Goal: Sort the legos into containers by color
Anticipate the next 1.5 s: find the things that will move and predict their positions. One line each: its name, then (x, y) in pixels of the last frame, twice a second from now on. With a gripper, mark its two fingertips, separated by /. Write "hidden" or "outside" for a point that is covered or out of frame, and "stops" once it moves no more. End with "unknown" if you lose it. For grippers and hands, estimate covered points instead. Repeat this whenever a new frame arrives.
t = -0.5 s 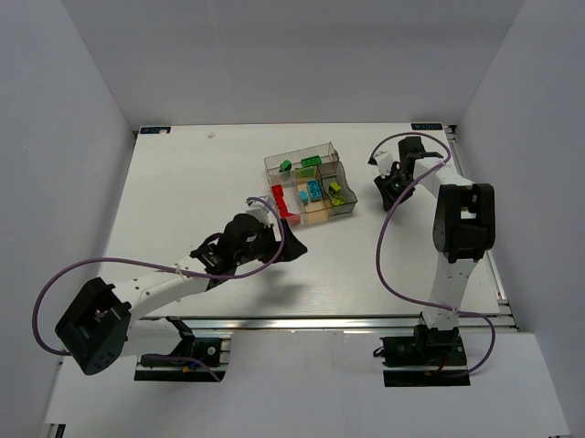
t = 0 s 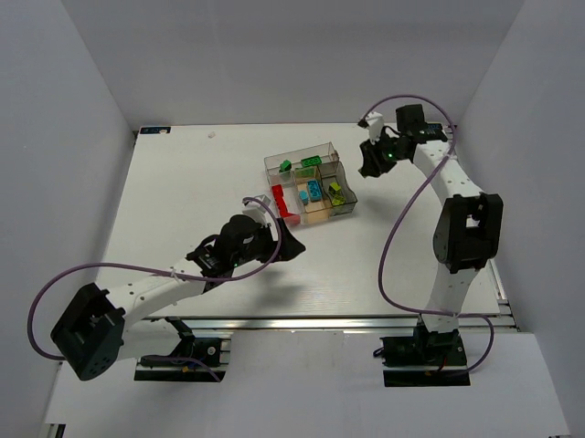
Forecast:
robot's left gripper: (284, 248)/(304, 247) (282, 246)/(302, 245) (275, 243)/(297, 241) (251, 239)/(276, 237)
robot's right gripper: (362, 174)/(368, 168) (334, 184)/(343, 175) (345, 182)/(364, 170) (368, 195)/(391, 185)

